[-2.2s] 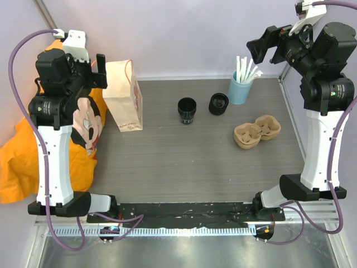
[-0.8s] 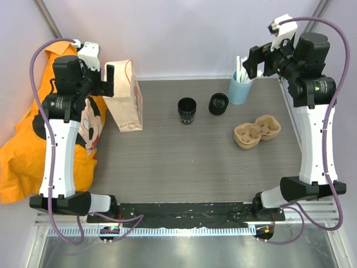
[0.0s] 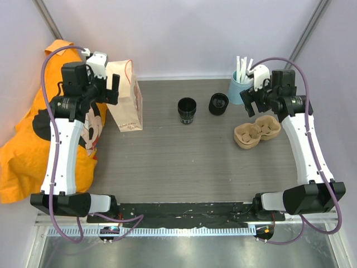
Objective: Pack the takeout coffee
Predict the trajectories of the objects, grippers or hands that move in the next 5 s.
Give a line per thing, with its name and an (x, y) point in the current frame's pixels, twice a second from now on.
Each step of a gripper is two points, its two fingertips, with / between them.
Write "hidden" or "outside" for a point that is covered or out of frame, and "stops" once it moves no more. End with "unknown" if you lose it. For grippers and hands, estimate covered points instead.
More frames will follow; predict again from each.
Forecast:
brown pulp cup carrier: (257, 130) (257, 130) (257, 130) (257, 130) (257, 130) (257, 130) (257, 129) (258, 124) (260, 113) (261, 98) (262, 87)
robot's left gripper: (94, 88)/(118, 93) (96, 91)/(119, 96) (98, 93)/(121, 98) (100, 96)/(122, 101) (100, 98)/(122, 103) (100, 99)/(122, 103) (101, 99)/(122, 103) (101, 99)/(122, 104) (92, 92)/(115, 97) (83, 93)/(107, 96) (84, 93)/(106, 93)
robot's right gripper: (248, 108)/(266, 98) (253, 123)/(268, 115) (255, 129)/(267, 123) (253, 129)/(263, 124) (253, 132)/(262, 127) (254, 132)/(261, 128) (255, 131)/(260, 129) (258, 126)/(262, 124) (261, 112)/(265, 110) (260, 99)/(265, 97) (261, 87)/(265, 85)

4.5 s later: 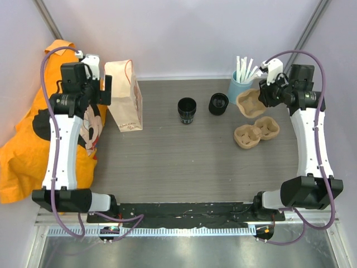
paper bag with orange handles: (124, 96) (123, 96) (123, 95) (123, 95) (123, 95) (123, 95) (123, 95) (125, 95) (138, 99) (149, 107) (152, 114)
brown pulp cup carrier: (262, 97) (262, 86) (261, 81) (260, 79) (256, 79) (251, 80) (245, 81) (235, 81) (219, 75) (199, 70) (176, 76)
robot's left gripper: (83, 93)/(107, 96) (84, 93)/(105, 93) (91, 88)/(110, 87) (92, 88)/(109, 86) (101, 90)/(110, 88) (100, 87)/(107, 86) (101, 89)/(104, 88) (105, 89)/(105, 89) (128, 91)/(129, 91) (132, 95)/(133, 95) (139, 103)/(139, 103)
robot's right gripper: (260, 98)/(265, 96) (261, 87)/(265, 84) (260, 84)/(265, 81) (260, 81)/(265, 78) (256, 81)/(261, 77) (249, 82)/(254, 78) (246, 82)/(251, 79) (234, 83)/(239, 79) (221, 74)/(224, 70) (200, 70)/(204, 65) (174, 74)/(176, 69)

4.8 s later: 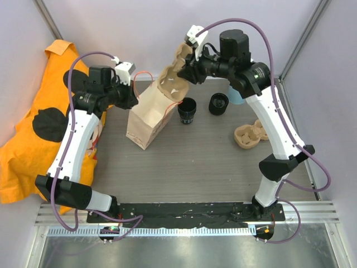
paper bag with orange handles: (152, 113) (154, 116) (157, 119) (159, 121) (159, 121) (159, 122) (160, 123) (162, 124) (163, 125) stops
brown pulp cup carrier: (178, 73) (172, 84) (165, 94) (159, 103) (158, 103) (159, 104) (160, 107) (161, 110) (162, 113) (161, 116) (161, 117)
robot's left gripper: (138, 101)/(138, 101) (140, 105)/(141, 105) (141, 107)/(142, 107) (142, 107)/(142, 107) (142, 107)/(142, 107) (142, 107)/(142, 107) (142, 108)/(142, 108) (145, 111)/(145, 111) stops
robot's right gripper: (179, 73)/(181, 69) (159, 83)/(162, 79) (156, 91)/(159, 88) (159, 102)/(162, 99) (159, 103)/(161, 100) (159, 104)/(161, 101) (162, 105)/(164, 102) (162, 107)/(165, 104) (166, 110)/(168, 107) (161, 114)/(163, 110) (162, 113)/(165, 109)

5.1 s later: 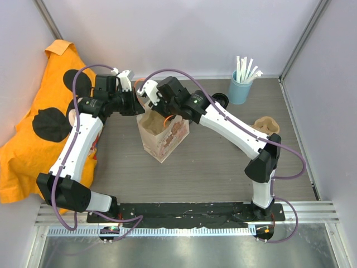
brown pulp cup carrier: (161, 117) (162, 117) (163, 116) (163, 117) (163, 118) (162, 121) (161, 125) (161, 126) (161, 126) hidden hidden
robot's right gripper: (162, 113)/(164, 110) (162, 117)/(164, 113) (162, 118)/(163, 114) (164, 121)/(166, 117) (163, 121)/(164, 118) (158, 119)/(160, 115) (162, 125)/(165, 122) (162, 124)/(164, 121) (162, 123)/(164, 120) (159, 124)/(166, 118) (157, 122)/(166, 111)

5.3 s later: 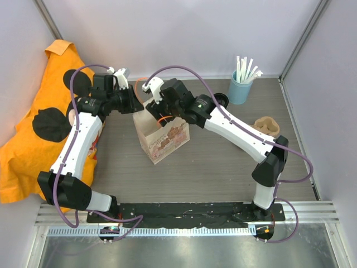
paper bag with orange handles: (161, 127) (162, 126) (162, 125) (162, 125) (162, 126) (163, 128) (163, 130) (162, 127) (160, 125) (168, 136) (165, 131)
robot's left gripper: (142, 107)/(143, 107) (140, 105)/(143, 105) (140, 96)/(147, 96) (142, 94)/(147, 94) (144, 92)/(145, 92) (141, 75)/(142, 75) (144, 104)/(144, 104) (138, 71)/(139, 71) (142, 103)/(144, 103) (141, 88)/(142, 88) (140, 85)/(143, 86)
robot's right gripper: (157, 118)/(166, 106) (168, 92)/(181, 75) (181, 122)/(184, 101) (175, 123)/(175, 107) (169, 113)/(169, 112) (166, 102)/(166, 101) (168, 126)/(168, 125) (165, 98)/(166, 97) (169, 129)/(169, 128) (164, 110)/(164, 109) (164, 105)/(164, 104)

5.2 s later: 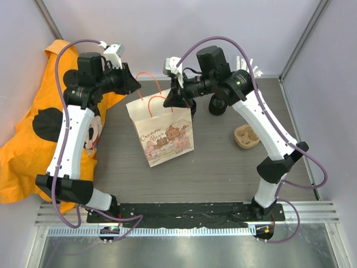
paper bag with orange handles: (162, 127) (167, 128) (168, 127) (168, 127) (168, 127) (167, 125) (160, 119) (148, 113) (141, 107) (130, 101) (129, 101)
robot's left gripper: (138, 84)/(140, 84) (119, 80)/(122, 80) (133, 76)/(139, 76) (148, 77)/(153, 79) (157, 81)/(162, 83) (160, 81)/(161, 81) (147, 76)/(148, 76) (134, 74)/(134, 74) (119, 66)/(120, 66) (105, 64)/(106, 64) (100, 64)/(109, 62)
robot's right gripper: (164, 105)/(164, 104) (173, 129)/(173, 128) (174, 133)/(174, 124) (184, 109)/(188, 91) (197, 104)/(202, 86) stops

